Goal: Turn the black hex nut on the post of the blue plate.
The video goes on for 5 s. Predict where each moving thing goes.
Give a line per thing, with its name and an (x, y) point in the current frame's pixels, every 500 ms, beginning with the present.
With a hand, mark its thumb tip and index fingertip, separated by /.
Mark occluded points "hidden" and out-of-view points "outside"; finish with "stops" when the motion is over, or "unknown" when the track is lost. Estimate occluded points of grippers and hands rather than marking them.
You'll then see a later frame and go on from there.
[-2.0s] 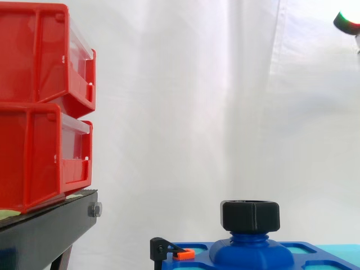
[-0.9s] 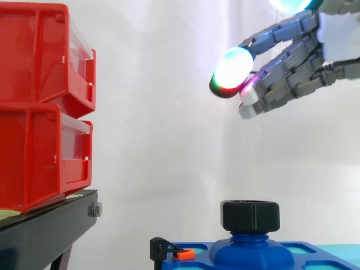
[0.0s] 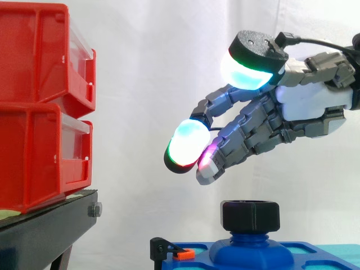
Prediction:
five-fingered robot hand: (229, 72)/(178, 163) (246, 116)/(202, 196) (248, 120)/(204, 196) (240, 131)/(194, 206) (251, 139)/(200, 214) (260, 145)/(206, 216) (279, 154)/(235, 218) (268, 108)/(223, 173) (247, 116)/(198, 187) (240, 116)/(183, 199) (246, 130)/(187, 205)

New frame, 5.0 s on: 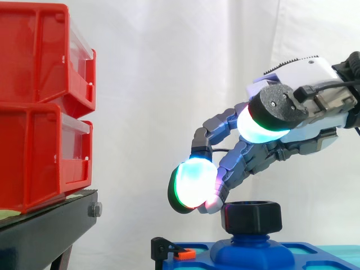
five-fingered robot hand: (246, 130)/(187, 205) (258, 149)/(200, 216) (264, 149)/(211, 214) (261, 127)/(210, 191) (250, 116)/(193, 187) (256, 128)/(193, 204) (265, 143)/(201, 212) (269, 153)/(207, 214) (270, 152)/(212, 209) (271, 145)/(221, 202) (258, 118)/(204, 182)

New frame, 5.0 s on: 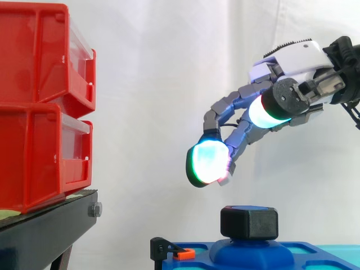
five-fingered robot hand: (258, 118)/(204, 182) (247, 120)/(187, 193) (258, 140)/(198, 208) (264, 154)/(206, 216) (271, 162)/(218, 218) (267, 147)/(217, 203) (251, 126)/(196, 189) (248, 132)/(190, 195) (254, 153)/(196, 211) (258, 168)/(202, 222) (258, 162)/(205, 212)

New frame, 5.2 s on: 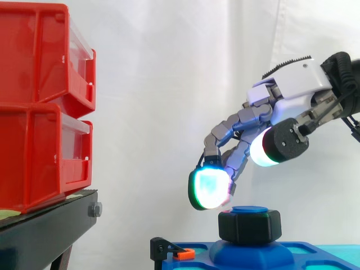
five-fingered robot hand: (258, 159)/(206, 208) (249, 140)/(192, 194) (252, 154)/(191, 210) (253, 160)/(193, 214) (257, 165)/(199, 218) (260, 168)/(202, 219) (265, 172)/(208, 222) (267, 175)/(211, 224) (272, 178)/(217, 224) (264, 168)/(208, 214) (253, 162)/(194, 211)

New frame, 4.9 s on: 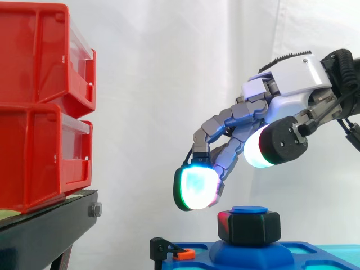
five-fingered robot hand: (253, 160)/(195, 209) (251, 168)/(190, 221) (258, 179)/(199, 228) (263, 185)/(208, 231) (260, 172)/(207, 218) (250, 154)/(198, 205) (242, 161)/(188, 218) (253, 175)/(197, 233) (262, 185)/(208, 235) (269, 186)/(218, 233) (263, 170)/(214, 217)

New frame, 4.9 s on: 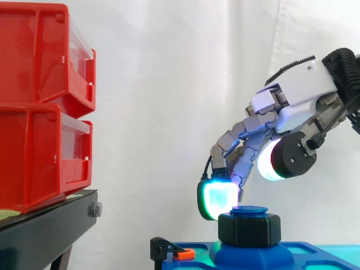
five-fingered robot hand: (267, 174)/(218, 221) (248, 156)/(197, 205) (248, 159)/(191, 211) (253, 172)/(195, 223) (259, 183)/(203, 230) (262, 189)/(207, 226) (270, 194)/(199, 219) (277, 200)/(191, 211) (280, 210)/(186, 212) (277, 228)/(184, 223) (274, 245)/(182, 234)

